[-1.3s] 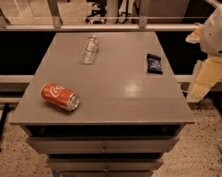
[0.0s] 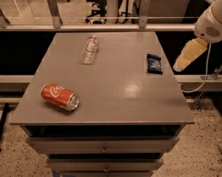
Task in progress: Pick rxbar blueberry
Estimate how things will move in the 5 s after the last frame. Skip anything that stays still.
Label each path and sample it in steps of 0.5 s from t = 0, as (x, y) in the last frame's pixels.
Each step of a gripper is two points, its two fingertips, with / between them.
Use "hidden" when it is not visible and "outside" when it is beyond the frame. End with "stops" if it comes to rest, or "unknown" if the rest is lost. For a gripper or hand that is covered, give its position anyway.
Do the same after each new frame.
robot gripper: (176, 69)/(195, 35) (163, 62)/(185, 37) (153, 60)/(175, 40) (144, 63)/(167, 45) (140, 67)/(162, 49) (139, 68)/(158, 53) (142, 64)/(149, 58) (143, 61)/(148, 57) (142, 55)/(146, 53) (142, 52)/(147, 51) (145, 56)/(152, 52)

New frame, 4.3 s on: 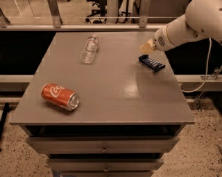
dark blue snack bar: (152, 64) (152, 64) (152, 64) (152, 64) (152, 64) (152, 64) (152, 64) (152, 64) (149, 56) (146, 47) (145, 41)
robot gripper: (141, 50)/(145, 51) (144, 54)/(150, 52) (142, 61)/(158, 50) (139, 67)/(163, 49) (138, 69)/(162, 52) (139, 71)/(159, 55) (139, 69)/(156, 57) (140, 68)/(154, 58) (139, 59)/(149, 51) (137, 49)/(145, 41) (136, 43)/(143, 34)

